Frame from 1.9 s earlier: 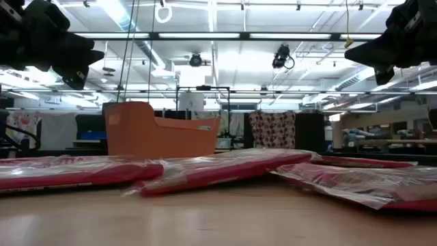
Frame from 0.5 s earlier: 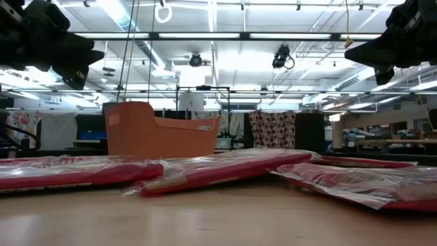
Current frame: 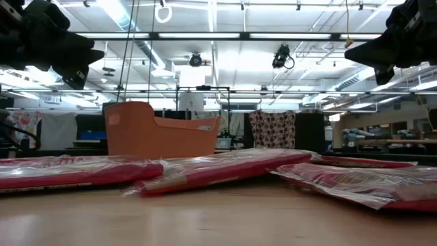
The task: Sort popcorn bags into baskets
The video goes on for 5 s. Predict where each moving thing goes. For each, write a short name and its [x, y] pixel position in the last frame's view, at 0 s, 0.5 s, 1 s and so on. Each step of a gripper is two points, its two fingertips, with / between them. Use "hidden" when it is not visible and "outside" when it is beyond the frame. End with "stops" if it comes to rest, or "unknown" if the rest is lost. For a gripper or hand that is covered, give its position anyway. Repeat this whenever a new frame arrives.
red popcorn bag: [356, 163] [356, 163] [356, 163] [356, 163] [356, 163] [356, 163] [356, 163] [326, 145] [288, 122] [223, 92] [189, 88]
robot's left gripper: [103, 54]/[96, 45] [101, 16]/[91, 4] [97, 4]/outside [105, 10]/outside [104, 7]/outside [104, 6]/outside stops
robot's right gripper: [344, 56]/[344, 57] [346, 16]/[346, 18] [333, 30]/[332, 32] [318, 86]/[317, 88] [339, 136]/[329, 131] [349, 157]/[336, 144] [361, 169]/[349, 155] [355, 161]/[354, 160] [296, 111]/[296, 110] [229, 86]/[229, 85] [203, 76]/[203, 76]

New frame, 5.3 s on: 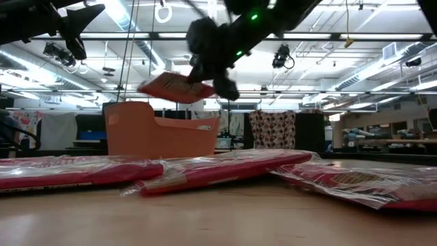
red popcorn bag: hidden hidden hidden hidden hidden hidden hidden hidden [202, 130] [188, 98] [172, 79]
robot's left gripper: [103, 5]/outside [103, 5]/outside [109, 28]/[104, 19] [109, 25]/[104, 17] [109, 24]/[104, 15] [110, 26]/[105, 16] stops
robot's right gripper: [188, 83]/[187, 83] [177, 115]/[176, 112] [187, 106]/[185, 99] [224, 121]/[223, 116] [231, 129]/[224, 125] [225, 143]/[212, 131] [219, 162]/[206, 146] [222, 165]/[219, 162] [217, 119]/[217, 118] [205, 76]/[205, 76] [188, 68]/[188, 68]

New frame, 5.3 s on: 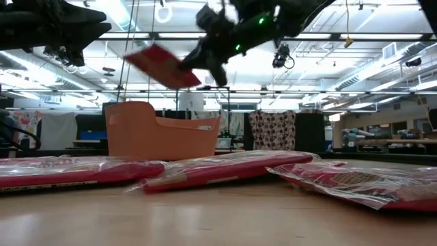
red popcorn bag: hidden hidden hidden hidden hidden hidden hidden hidden [265, 157] [265, 157] [260, 147]
robot's right gripper: [180, 68]/[180, 68] [170, 111]/[170, 107] [195, 102]/[193, 95] [252, 122]/[250, 118] [289, 152]/[287, 147] [292, 159]/[296, 159] [281, 159]/[273, 157] [267, 146]/[262, 141] [271, 161]/[270, 151] [275, 167]/[274, 162] [275, 158]/[274, 157]

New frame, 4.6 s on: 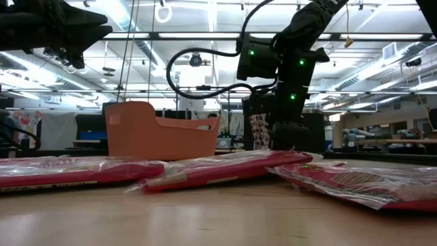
red popcorn bag: [265, 157] [259, 144] [225, 121] [184, 94] [179, 96] [175, 117] hidden hidden hidden hidden hidden
red popcorn bag: [224, 170] [224, 170] [224, 170] [224, 170] [224, 170] [224, 170] [224, 170] [224, 170] [224, 170] [224, 170] [220, 153]
robot's right gripper: [276, 167]/[275, 164] [268, 150]/[268, 149] [212, 98]/[212, 97] [184, 84]/[184, 82] [186, 96]/[185, 94] [172, 115]/[171, 112] [177, 116]/[175, 108] [175, 100]/[171, 94] [237, 132]/[220, 124] [257, 163]/[226, 139] [245, 178]/[229, 160]

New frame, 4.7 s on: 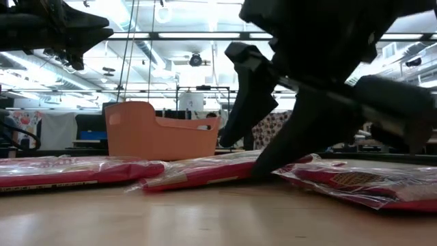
red popcorn bag: [224, 170] [217, 141] [210, 113] [193, 111] [176, 110] hidden hidden hidden hidden hidden hidden
red popcorn bag: [72, 174] [71, 173] [70, 172] [70, 172] [70, 172] [70, 172] [70, 172] [69, 172] [69, 172] [69, 171] [87, 164]
robot's right gripper: [254, 172]/[225, 145] [238, 174]/[234, 169] [223, 103]/[222, 101] [211, 87]/[210, 85] [180, 104]/[179, 99] [192, 114]/[190, 104] [195, 119]/[190, 111] [131, 133]/[124, 122] [53, 132]/[49, 118] [80, 184]/[74, 166] [108, 178]/[107, 178]

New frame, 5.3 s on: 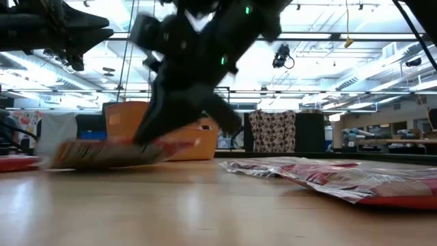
red popcorn bag: [116, 154] [173, 128] [189, 163] [189, 163] [189, 163] [193, 160] [211, 151] [220, 150] [222, 156] [224, 161] [223, 161]
red popcorn bag: [292, 167] [292, 167] [292, 167] [292, 167] [292, 167] [292, 167] [292, 167] [293, 167] [296, 167] [300, 166] [309, 165]
robot's right gripper: [140, 140]/[140, 140] [179, 95]/[179, 95] [198, 59]/[198, 59] [208, 113]/[202, 107] [198, 161]/[192, 149] [200, 171]/[197, 167] [203, 145]/[203, 145] [264, 133]/[263, 132] [248, 133]/[239, 124] [232, 165]/[222, 153] [227, 163]/[227, 162]

